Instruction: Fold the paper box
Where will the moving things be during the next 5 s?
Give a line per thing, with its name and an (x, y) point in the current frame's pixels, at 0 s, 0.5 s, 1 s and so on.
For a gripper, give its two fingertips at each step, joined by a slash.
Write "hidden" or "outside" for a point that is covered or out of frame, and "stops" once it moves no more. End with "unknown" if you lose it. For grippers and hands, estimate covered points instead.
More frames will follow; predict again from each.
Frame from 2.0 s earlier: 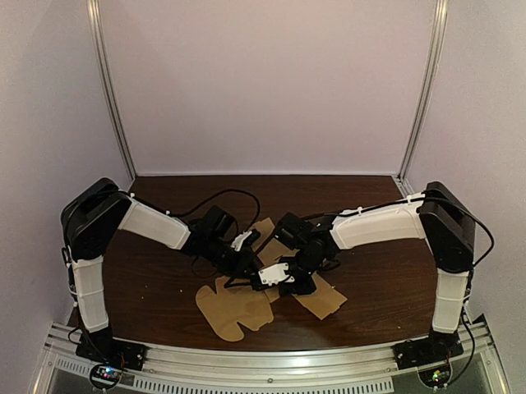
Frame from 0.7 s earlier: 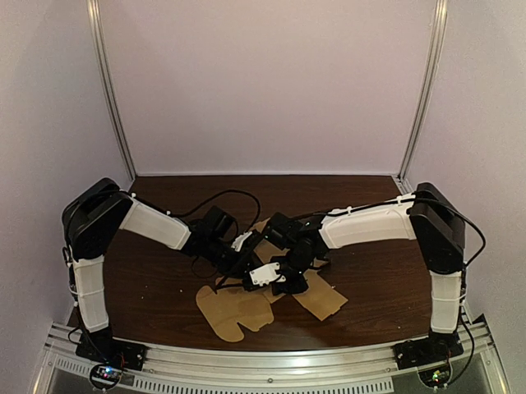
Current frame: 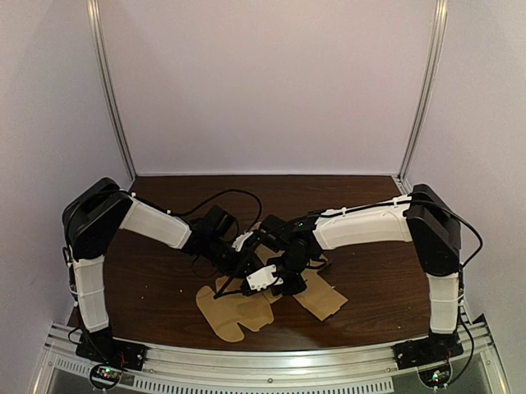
brown cardboard box: (268, 283) (276, 284) (276, 284) (276, 284) (279, 288) (286, 285) (283, 285) (282, 281) (289, 264) (294, 254) (294, 267)
left gripper: (258, 277)/(262, 272) (256, 235)/(259, 232) (246, 225)/(249, 221) (250, 235)/(253, 232) (255, 241)/(258, 238) (256, 235)/(259, 232) (251, 237)/(254, 233) (250, 233)/(252, 229) (240, 240)/(242, 236) (228, 248)/(230, 244) (220, 253)/(224, 246)
right gripper: (279, 294)/(283, 295) (287, 288)/(290, 291) (316, 220)/(319, 222) (323, 218)/(326, 221) (327, 232)/(330, 235) (326, 238)/(329, 241) (321, 241)/(324, 244) (321, 243)/(324, 246) (320, 225)/(324, 228) (316, 215)/(320, 218) (302, 233)/(308, 235)

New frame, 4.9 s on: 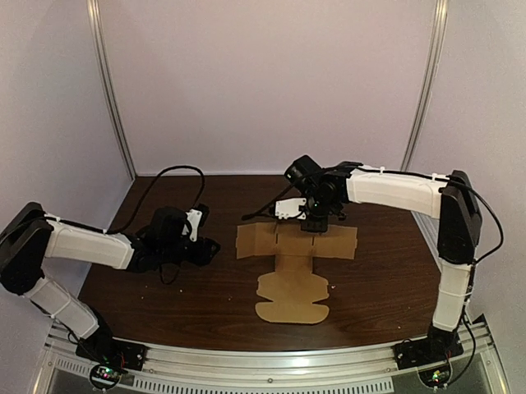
brown cardboard box: (294, 266) (291, 271) (293, 274) (298, 278) (301, 282) (300, 283) (299, 283) (299, 282) (298, 277) (298, 281) (294, 279)
left gripper: (217, 250)/(220, 245) (232, 262)/(235, 247) (244, 262)/(246, 246) (257, 264)/(254, 250) (265, 260)/(256, 248) (270, 258)/(263, 246) (278, 261)/(273, 249) (285, 258)/(281, 248) (280, 264)/(276, 254) (284, 264)/(278, 252) (280, 259)/(273, 249)
right gripper: (302, 230)/(309, 232) (301, 242)/(307, 244) (301, 251)/(306, 253) (305, 259)/(309, 261) (309, 261)/(314, 264) (309, 260)/(314, 263) (307, 259)/(311, 262) (306, 258)/(310, 261) (302, 255)/(307, 258) (301, 260)/(306, 263) (298, 259)/(303, 262)

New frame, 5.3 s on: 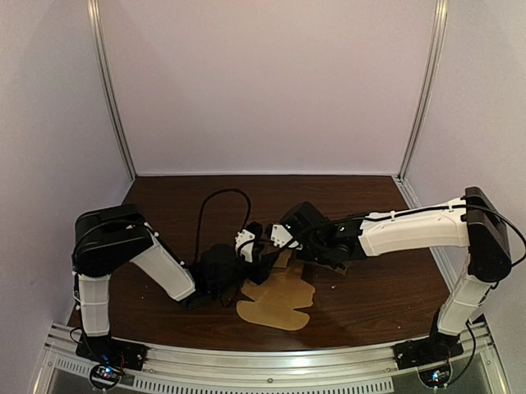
brown cardboard box: (291, 277) (288, 279) (288, 278) (288, 276) (287, 275) (285, 275) (284, 273) (283, 273) stops
left gripper: (278, 255)/(270, 246) (272, 258)/(264, 249) (278, 255)/(270, 246) (283, 253)/(276, 244) (286, 251)/(278, 242) (280, 247)/(273, 238) (277, 244)/(271, 236) (279, 244)/(273, 237) (281, 244)/(275, 237) stops
right gripper: (297, 257)/(302, 260) (293, 264)/(298, 268) (296, 262)/(301, 266) (298, 261)/(303, 264) (298, 259)/(303, 263) (296, 256)/(301, 260) (304, 238)/(309, 241) (298, 236)/(303, 240) (293, 235)/(296, 238) (288, 234)/(292, 237) (288, 234)/(291, 237)

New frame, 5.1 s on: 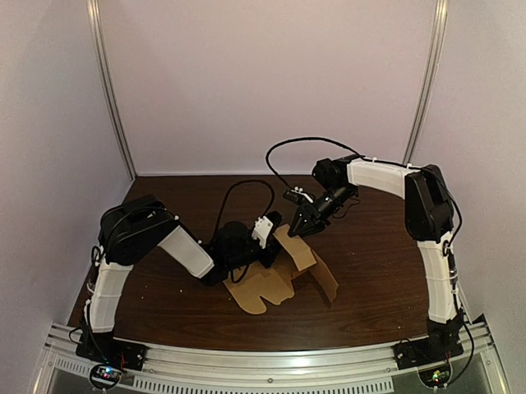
brown cardboard box: (279, 271) (279, 272) (279, 273) (279, 273) (279, 274) (279, 274) (279, 274) (279, 274) (279, 274) (279, 274) (264, 273)
left gripper: (284, 244)/(279, 236) (283, 245)/(279, 236) (276, 248)/(268, 241) (269, 250)/(257, 246) (265, 244)/(250, 242) (271, 202)/(261, 198) (260, 209)/(254, 204) (271, 233)/(266, 227) (273, 250)/(270, 243) (271, 252)/(266, 245) (248, 258)/(239, 251)
right gripper: (288, 234)/(291, 237) (286, 233)/(289, 236) (289, 230)/(293, 234) (292, 227)/(297, 231) (301, 223)/(307, 228) (341, 217)/(344, 221) (363, 213)/(369, 222) (386, 201)/(398, 219) (357, 239)/(361, 243) (320, 243)/(323, 246) (280, 245)/(284, 248)

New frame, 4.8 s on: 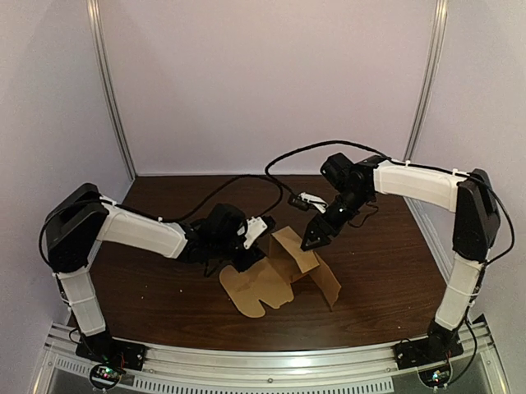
brown cardboard box: (279, 274) (249, 272) (243, 272) (238, 273) (241, 274) (251, 271) (260, 267) (265, 265) (265, 265) (260, 271) (255, 277)
left gripper: (265, 255)/(260, 248) (230, 261)/(218, 254) (228, 258)/(220, 252) (227, 255)/(223, 250) (235, 253)/(229, 248) (239, 257)/(233, 251) (237, 240)/(230, 233) (257, 222)/(255, 214) (249, 220)/(250, 213) (253, 236)/(255, 231) (246, 241)/(248, 237)
right gripper: (301, 248)/(304, 251) (259, 242)/(263, 245) (283, 246)/(287, 249) (308, 250)/(312, 254) (294, 272)/(297, 275) (281, 267)/(284, 270) (288, 250)/(291, 253) (309, 207)/(312, 210) (309, 223)/(312, 226) (300, 239)/(304, 243) (304, 249)/(308, 253)

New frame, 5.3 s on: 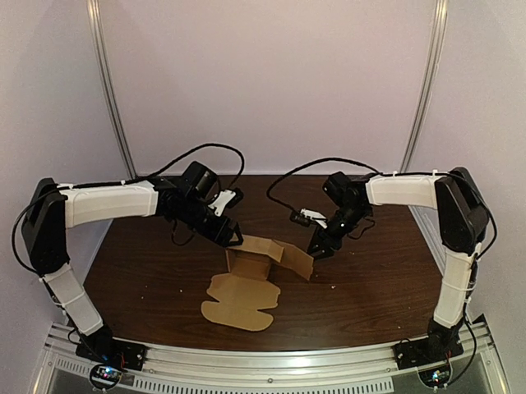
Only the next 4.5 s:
brown cardboard box: (251, 281) (246, 284) (242, 284) (243, 285) (246, 285) (247, 285) (247, 285) (243, 285) (240, 282) (240, 281)
left gripper: (241, 245)/(243, 240) (242, 253)/(244, 249) (244, 252)/(246, 247) (246, 252)/(248, 248) (247, 253)/(249, 249) (247, 254)/(250, 250) (247, 254)/(250, 250) (247, 254)/(250, 250) (246, 250)/(249, 246) (248, 248)/(249, 244)
right gripper: (307, 256)/(311, 259) (294, 280)/(298, 283) (283, 278)/(286, 280) (282, 276)/(285, 280) (283, 275)/(286, 278) (300, 255)/(303, 259) (302, 270)/(305, 274) (290, 289)/(294, 292) (279, 286)/(282, 289) (274, 279)/(277, 283)

